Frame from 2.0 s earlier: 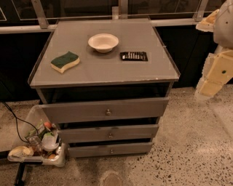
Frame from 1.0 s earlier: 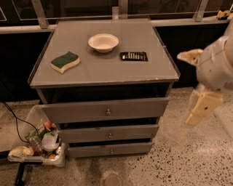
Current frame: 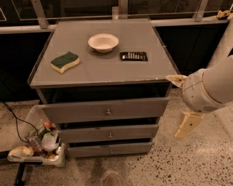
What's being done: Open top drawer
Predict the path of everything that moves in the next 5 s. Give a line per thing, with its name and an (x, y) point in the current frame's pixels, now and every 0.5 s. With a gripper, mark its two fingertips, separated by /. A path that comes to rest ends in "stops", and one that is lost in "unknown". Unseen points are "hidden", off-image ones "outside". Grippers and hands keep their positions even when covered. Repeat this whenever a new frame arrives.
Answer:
robot gripper: (166, 77)/(176, 137) (161, 83)/(169, 135) (159, 89)/(165, 134) (154, 92)/(159, 134) (149, 90)/(152, 132) (146, 91)/(148, 131) (143, 92)/(144, 129) (143, 90)/(143, 126) (143, 88)/(143, 124) (141, 93)/(140, 116) (141, 96)/(140, 113)

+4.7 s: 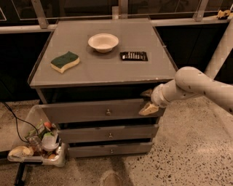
gray top drawer: (105, 99) (105, 100) (105, 102) (105, 102) (105, 102) (105, 102) (105, 103) (105, 104) (105, 106) stops
robot gripper: (141, 94)/(139, 113) (141, 97)/(140, 112) (141, 100)/(141, 112) (141, 100)/(140, 112) (141, 100)/(140, 112) (141, 100)/(140, 114) (141, 99)/(139, 120) (140, 101)/(139, 121) (140, 106)/(140, 118) stops

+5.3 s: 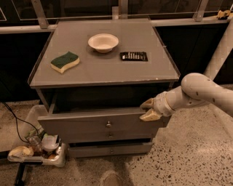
gray top drawer: (105, 106) (105, 107) (105, 108) (105, 109) (105, 112) (104, 114) (104, 114) (104, 114) (104, 115) (104, 117) (104, 120)
robot gripper: (140, 106)/(140, 118) (143, 106)/(142, 123) (145, 107)/(144, 128) (147, 109)/(146, 131) (147, 114)/(147, 130) (147, 118)/(147, 129) (146, 118)/(147, 129) (147, 117)/(148, 133) (148, 115)/(150, 143) (148, 117)/(152, 147) (148, 125)/(150, 140)

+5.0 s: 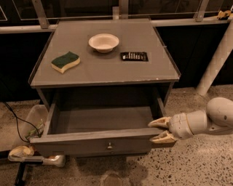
gray top drawer: (104, 120) (104, 120) (104, 121) (104, 121) (104, 121) (104, 122) (104, 122) (104, 126) (104, 127) stops
robot gripper: (148, 125)/(150, 140) (149, 127)/(150, 140) (149, 128)/(150, 141) (149, 128)/(150, 141) (149, 128)/(150, 141) (150, 126)/(153, 150) (151, 123)/(157, 156) (152, 133)/(154, 150) (152, 137)/(154, 152) (152, 139)/(154, 153) (152, 139)/(154, 154)

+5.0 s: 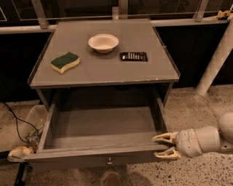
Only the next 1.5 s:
robot gripper: (152, 139)/(154, 154) (152, 139)/(154, 154) (152, 139)/(156, 159) (152, 139)/(159, 165)

